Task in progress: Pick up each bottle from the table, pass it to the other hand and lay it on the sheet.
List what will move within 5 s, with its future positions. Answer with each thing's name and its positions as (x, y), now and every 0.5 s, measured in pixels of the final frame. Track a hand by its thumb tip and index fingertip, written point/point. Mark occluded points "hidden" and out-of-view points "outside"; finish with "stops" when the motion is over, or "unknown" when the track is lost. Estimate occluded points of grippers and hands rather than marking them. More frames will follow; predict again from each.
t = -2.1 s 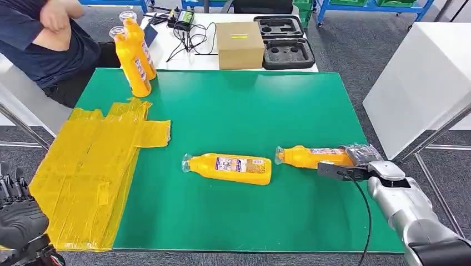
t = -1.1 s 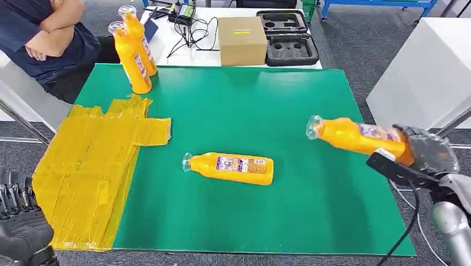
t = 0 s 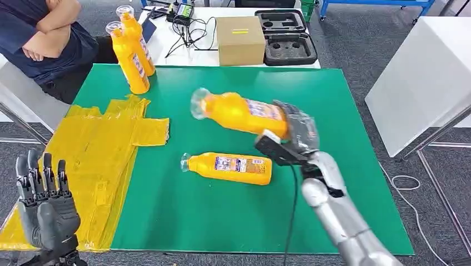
orange juice bottle: (241, 113) (178, 104) (133, 127) (97, 149) (76, 165) (64, 174) (62, 181) (65, 189) (67, 159) (103, 135) (121, 147)
left robot hand: (44, 206)/(21, 158) (75, 196)/(33, 153) (88, 183)/(47, 145) (97, 176)/(57, 133) (97, 178)/(54, 123) (92, 180)/(53, 132) (88, 186)/(57, 147) (82, 192)/(52, 155) (91, 169)/(51, 135) (124, 150)/(109, 112) (138, 158)/(135, 126)
right robot hand: (276, 140)/(274, 101) (224, 137)/(219, 91) (186, 153)/(182, 106) (156, 169)/(152, 121) (141, 183)/(134, 135) (133, 193)/(124, 144) (133, 204)/(125, 152) (148, 215)/(154, 153) (193, 209)/(210, 140) (214, 204)/(229, 132) (218, 211)/(229, 134)
human hand on the right: (33, 48)/(42, 60) (33, 48)/(42, 60) (43, 46)/(52, 57) (49, 45)/(58, 56) (50, 46)/(59, 57) (53, 47)/(63, 57) stops

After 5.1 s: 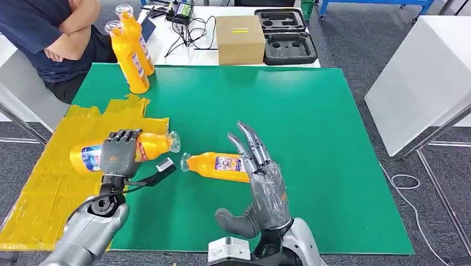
orange juice bottle: (124, 151) (114, 164) (117, 156) (120, 147) (121, 146) (103, 124) (72, 86) (41, 49) (92, 41) (106, 41) (107, 42)
left robot hand: (140, 160)/(138, 131) (130, 174)/(128, 140) (134, 182)/(126, 146) (94, 168)/(69, 131) (56, 149)/(29, 117) (50, 144)/(31, 113) (50, 145)/(35, 111) (50, 145)/(39, 108) (45, 146)/(33, 109) (40, 146)/(29, 107) (40, 146)/(29, 107)
right robot hand: (218, 213)/(229, 134) (216, 217)/(225, 138) (215, 215)/(223, 137) (211, 204)/(227, 132) (215, 184)/(235, 126) (220, 174)/(238, 126) (220, 172)/(237, 131) (221, 171)/(236, 136) (220, 170)/(229, 141) (222, 170)/(230, 144) (228, 170)/(236, 143)
human hand on the left: outside outside outside (90, 51)/(98, 53) (94, 88)/(101, 95) (89, 100)/(96, 111) (75, 80)/(84, 89) (62, 60)/(72, 68) (99, 59)/(109, 64) (107, 62)/(118, 69) (100, 57)/(105, 60)
human hand on the right: (54, 50)/(63, 60) (54, 50)/(63, 60) outside (92, 40)/(102, 42) outside outside outside outside outside outside outside

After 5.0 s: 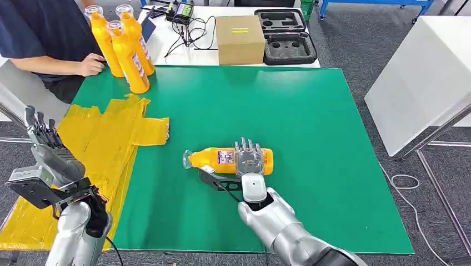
orange juice bottle: (230, 160) (230, 160) (230, 160) (233, 159) (237, 158) (238, 158) (241, 159) (232, 144) (205, 114) (173, 112) (129, 134)
left robot hand: (40, 146)/(29, 107) (36, 146)/(27, 108) (33, 148)/(24, 109) (32, 148)/(23, 108) (30, 149)/(20, 109) (31, 148)/(21, 108) (34, 144)/(25, 104) (31, 153)/(28, 111) (44, 165)/(37, 124) (81, 167)/(54, 128) (100, 173)/(61, 135)
right robot hand: (228, 170)/(236, 143) (230, 170)/(238, 142) (233, 170)/(241, 142) (240, 171)/(245, 146) (244, 172)/(249, 146) (245, 172)/(251, 145) (249, 174)/(255, 149) (248, 167)/(253, 138) (235, 152)/(238, 109) (209, 152)/(209, 105) (169, 166)/(171, 120)
human hand on the left: (100, 57)/(105, 60) (102, 60)/(108, 65) stops

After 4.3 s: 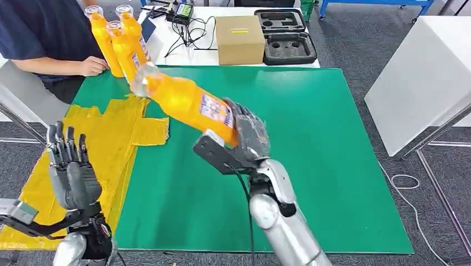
orange juice bottle: (191, 104) (147, 126) (103, 148) (82, 175) (73, 189) (72, 197) (72, 204) (60, 197) (79, 159) (94, 156) (107, 165)
left robot hand: (73, 165)/(52, 126) (92, 170)/(58, 133) (111, 176)/(65, 140) (108, 179)/(56, 137) (102, 189)/(53, 148) (93, 196)/(48, 159) (84, 202)/(42, 169) (80, 192)/(28, 165) (98, 185)/(80, 132) (114, 183)/(108, 132) (127, 182)/(126, 142)
right robot hand: (224, 147)/(224, 99) (185, 161)/(187, 114) (146, 174)/(149, 129) (137, 191)/(131, 144) (134, 203)/(123, 154) (138, 215)/(132, 161) (145, 229)/(143, 169) (169, 220)/(183, 155) (200, 208)/(222, 139) (212, 206)/(233, 137) (219, 208)/(238, 139)

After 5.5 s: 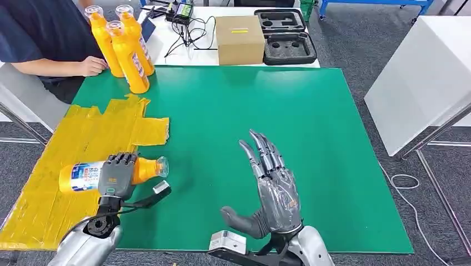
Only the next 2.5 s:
orange juice bottle: (113, 173) (116, 173) (119, 173) (119, 173) (118, 173) (89, 160)
left robot hand: (134, 184)/(135, 154) (149, 184)/(138, 149) (154, 173)/(136, 133) (120, 126)/(120, 85) (120, 125)/(124, 82) (124, 127)/(134, 83)
right robot hand: (222, 210)/(240, 141) (223, 208)/(242, 139) (233, 198)/(248, 132) (275, 158)/(274, 105) (279, 150)/(281, 100) (279, 153)/(283, 102)
human hand on the left: (102, 59)/(108, 65) (103, 59)/(109, 66) (103, 62)/(109, 68) (94, 88)/(98, 96) (87, 150)/(91, 171) (70, 145)/(59, 162)

